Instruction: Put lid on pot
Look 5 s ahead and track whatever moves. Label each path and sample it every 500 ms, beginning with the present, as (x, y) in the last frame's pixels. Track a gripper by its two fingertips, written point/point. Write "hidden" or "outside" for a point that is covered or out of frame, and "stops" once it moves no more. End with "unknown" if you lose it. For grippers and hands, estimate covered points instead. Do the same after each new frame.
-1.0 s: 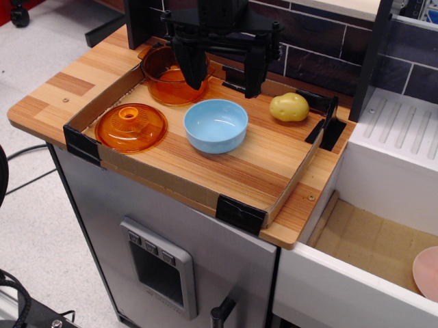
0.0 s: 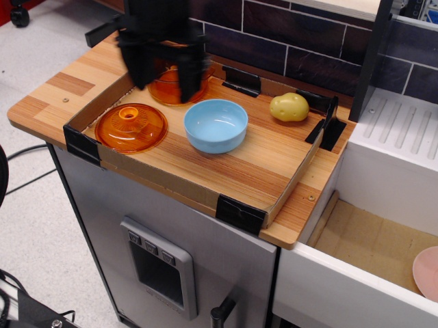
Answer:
orange transparent lid: (131, 127) (131, 127) (131, 127) (131, 127) (131, 127) (135, 129) (132, 107) (142, 62) (164, 61) (170, 64) (174, 62)
black robot gripper: (141, 87)/(187, 100) (120, 98)/(157, 111) (111, 108)/(145, 122) (113, 113)/(143, 125) (115, 118)/(140, 128) (119, 120)/(136, 127) (115, 96)/(133, 102) (126, 51)/(145, 55) (149, 51)/(169, 53) (155, 56)/(175, 59) (159, 53)/(180, 56)

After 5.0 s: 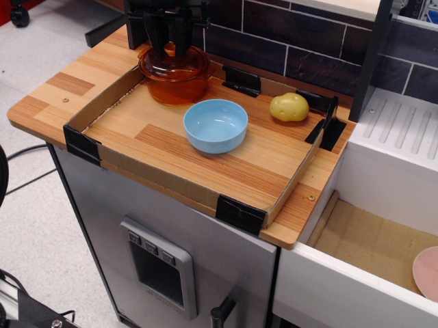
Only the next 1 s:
black robot gripper: (159, 53)/(180, 56) (160, 52)/(183, 56) (157, 53)/(195, 58)

